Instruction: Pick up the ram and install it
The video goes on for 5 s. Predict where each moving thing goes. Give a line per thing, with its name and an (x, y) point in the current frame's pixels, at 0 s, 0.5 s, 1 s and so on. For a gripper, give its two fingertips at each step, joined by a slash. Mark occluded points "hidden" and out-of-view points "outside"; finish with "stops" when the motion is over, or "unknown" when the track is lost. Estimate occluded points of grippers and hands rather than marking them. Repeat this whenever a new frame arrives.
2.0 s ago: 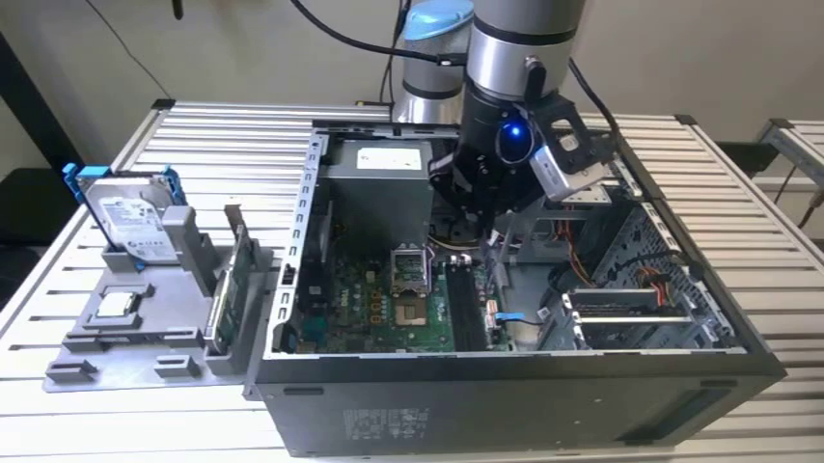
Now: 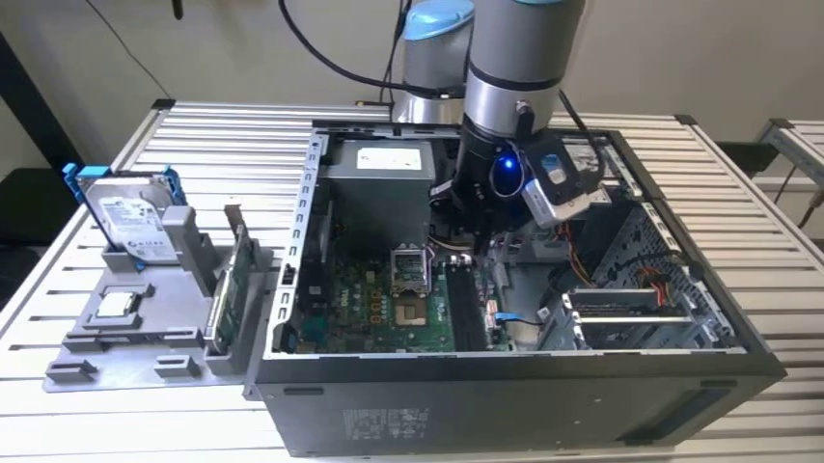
RAM stick: (482, 264) (481, 270) (481, 276) (481, 283) (480, 289) (482, 297) (483, 304) (482, 308) stops
gripper: (481, 251)/(477, 251) (480, 256)/(477, 256) (480, 261)/(476, 261) (481, 266)/(477, 266) (483, 272)/(479, 272) (484, 280)/(480, 280) (483, 286)/(480, 286) (482, 290)/(479, 290) stops

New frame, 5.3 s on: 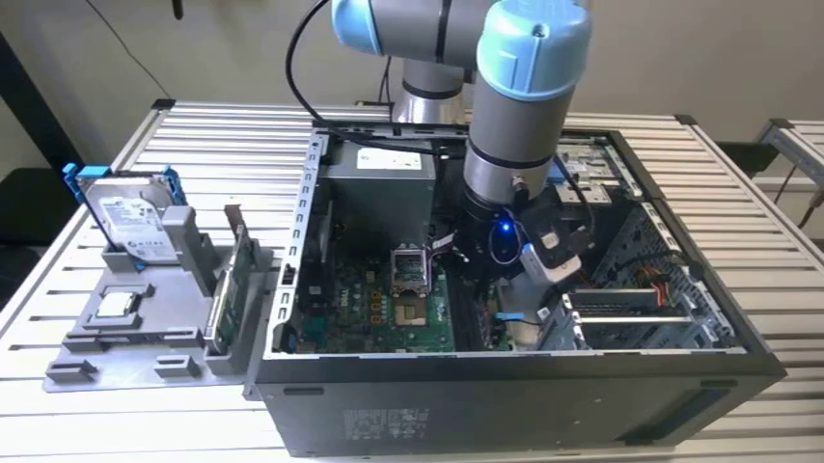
RAM stick: (479, 313) (479, 313) (478, 314) (478, 314) (478, 315) (479, 311) (479, 307) (480, 303) (481, 299) stops

